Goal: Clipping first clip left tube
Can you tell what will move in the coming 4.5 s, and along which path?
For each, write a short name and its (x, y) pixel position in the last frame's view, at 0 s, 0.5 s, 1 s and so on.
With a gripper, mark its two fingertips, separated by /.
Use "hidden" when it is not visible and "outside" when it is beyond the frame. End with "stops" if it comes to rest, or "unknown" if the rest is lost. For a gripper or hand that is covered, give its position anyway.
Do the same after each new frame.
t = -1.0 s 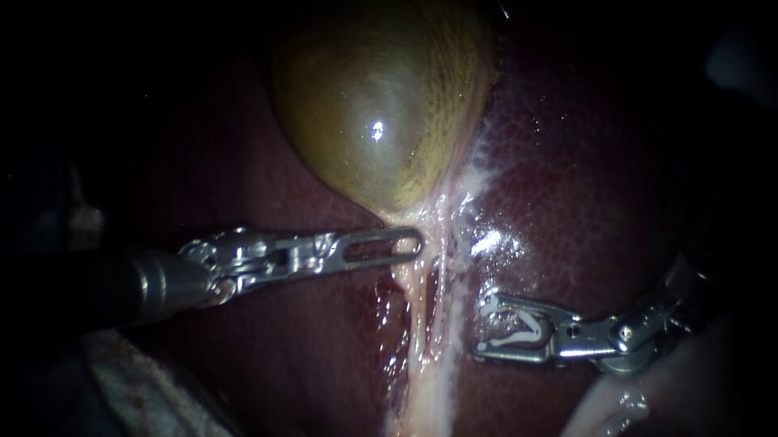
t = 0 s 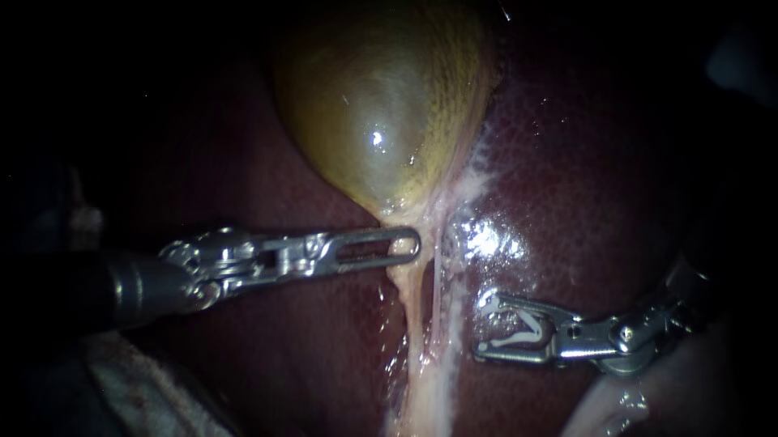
white surgical clip: (514, 327) (509, 327) (490, 331) (461, 335) (447, 335) (439, 336) (425, 340) stops
right gripper: (489, 296)/(474, 352) (483, 298)/(470, 353) (464, 304)/(453, 357) (437, 311)/(423, 360) (424, 312)/(410, 361) (417, 312)/(404, 359) (404, 319)/(387, 361) (399, 325)/(387, 354) (396, 330)/(393, 341) (396, 330)/(393, 341)

